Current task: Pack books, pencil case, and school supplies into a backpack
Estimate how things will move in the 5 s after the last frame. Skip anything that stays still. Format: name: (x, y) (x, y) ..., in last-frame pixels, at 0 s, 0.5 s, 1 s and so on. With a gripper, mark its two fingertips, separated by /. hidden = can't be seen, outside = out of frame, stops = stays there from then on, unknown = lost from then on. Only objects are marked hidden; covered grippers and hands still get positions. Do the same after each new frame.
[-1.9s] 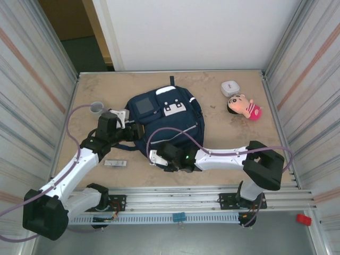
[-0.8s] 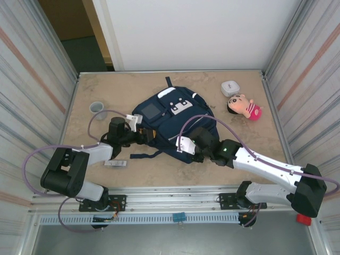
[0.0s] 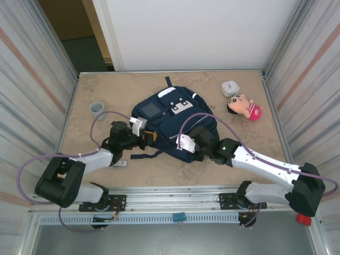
robot's left gripper: (156, 135)/(156, 135) (158, 138)/(158, 138) (167, 143)/(167, 143) (167, 144)/(167, 144) (167, 144)/(167, 144) (175, 147)/(175, 147) (170, 134)/(177, 148) (169, 133)/(173, 147) (171, 136)/(171, 137) stops
robot's right gripper: (189, 144)/(189, 143) (186, 141)/(186, 140) (184, 144)/(188, 135) (189, 135)/(200, 135) (185, 130)/(189, 133) (184, 124)/(184, 124) (186, 120)/(186, 120) (188, 120)/(189, 120) (196, 129)/(203, 127) (187, 148)/(195, 145) (180, 144)/(189, 142)

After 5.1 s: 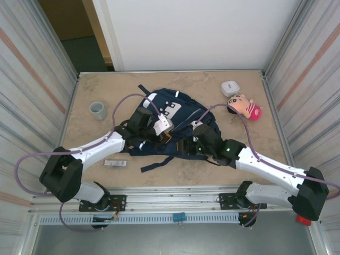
robot's left gripper: (170, 135)/(170, 136) (171, 134)/(172, 135) (171, 133)/(172, 133) (160, 129)/(168, 138) (142, 147)/(154, 146) (142, 132)/(153, 128) (142, 128)/(151, 123) (153, 144)/(158, 140) (158, 142)/(159, 142) (142, 137)/(142, 137) (150, 148)/(154, 142)
robot's right gripper: (179, 143)/(189, 141) (184, 136)/(189, 136) (195, 134)/(196, 134) (197, 137)/(198, 137) (192, 143)/(193, 143) (179, 154)/(179, 153) (164, 152)/(164, 152) (163, 151)/(163, 151) (163, 151)/(164, 151) (182, 147)/(183, 147) (178, 152)/(178, 152)

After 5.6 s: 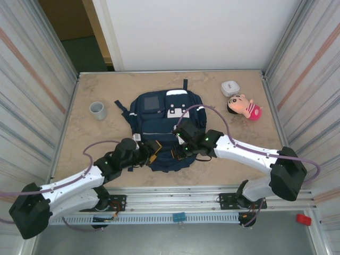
navy blue backpack: (167, 129) (166, 129) (160, 132) (160, 132) (160, 132) (160, 133) (160, 133) (157, 134) (153, 138) stops
robot's left gripper: (157, 152)/(160, 145) (155, 147)/(155, 147) (143, 147)/(143, 146) (141, 139)/(152, 143) (171, 137)/(175, 151) (175, 142)/(175, 142) (171, 146)/(171, 147) (169, 144)/(169, 145) (163, 137)/(166, 154) (152, 138)/(154, 155) (150, 137)/(151, 154)
robot's right gripper: (174, 152)/(175, 152) (175, 150)/(176, 150) (189, 141)/(190, 141) (189, 141)/(190, 141) (188, 141)/(188, 141) (192, 137)/(193, 137) (193, 129)/(193, 129) (188, 123)/(189, 123) (188, 114)/(199, 115) (183, 116)/(193, 114) (182, 118)/(191, 115)

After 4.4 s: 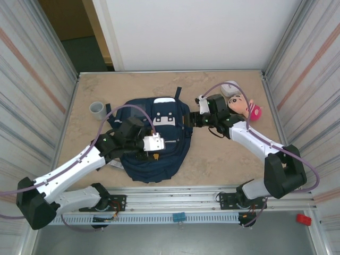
robot's left gripper: (155, 136)/(157, 153) (150, 137)/(151, 153) (151, 140)/(152, 154) (151, 144)/(151, 144) (150, 141)/(150, 142) (151, 141)/(151, 142) (150, 140)/(150, 141) stops
robot's right gripper: (185, 117)/(195, 115) (182, 117)/(191, 115) (182, 116)/(191, 113) (180, 119)/(189, 115) (178, 124)/(185, 121) (173, 125)/(178, 121) (174, 132)/(178, 129) (178, 133)/(183, 127) (176, 132)/(180, 128) (174, 130)/(178, 127) (177, 128)/(178, 128)

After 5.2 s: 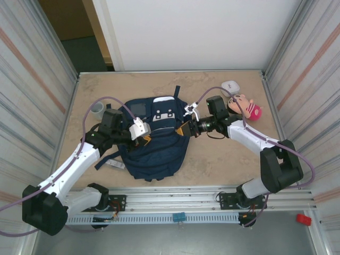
robot's left gripper: (150, 138)/(150, 138) (150, 138)/(150, 138) (149, 134)/(149, 134) (149, 129)/(149, 129) (152, 129)/(153, 130) (152, 135)/(152, 135) (151, 140)/(151, 140) (150, 140)/(150, 141) (151, 141)/(151, 142) (151, 140)/(151, 141) (146, 124)/(151, 134)
robot's right gripper: (177, 130)/(178, 130) (175, 133)/(176, 132) (178, 130)/(178, 129) (168, 129)/(168, 129) (164, 130)/(166, 129) (175, 133)/(181, 126) (169, 139)/(175, 127) (170, 139)/(175, 126) (172, 141)/(178, 127) (168, 135)/(168, 134) (169, 132)/(169, 132)

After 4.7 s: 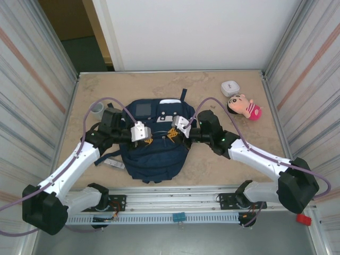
robot's left gripper: (151, 136)/(152, 139) (142, 127)/(150, 135) (157, 140)/(168, 148) (161, 138)/(166, 141) (162, 141)/(162, 141) (163, 144)/(164, 144) (162, 143)/(163, 143) (161, 142)/(164, 143) (159, 144)/(160, 144) (147, 146)/(148, 146) (153, 148)/(153, 149)
robot's right gripper: (169, 133)/(169, 132) (168, 132)/(168, 132) (167, 134)/(167, 134) (167, 134)/(168, 134) (167, 137)/(169, 133) (168, 139)/(171, 128) (171, 142)/(173, 132) (169, 138)/(169, 137) (173, 137)/(173, 136) (174, 141)/(178, 131) (160, 142)/(162, 130)

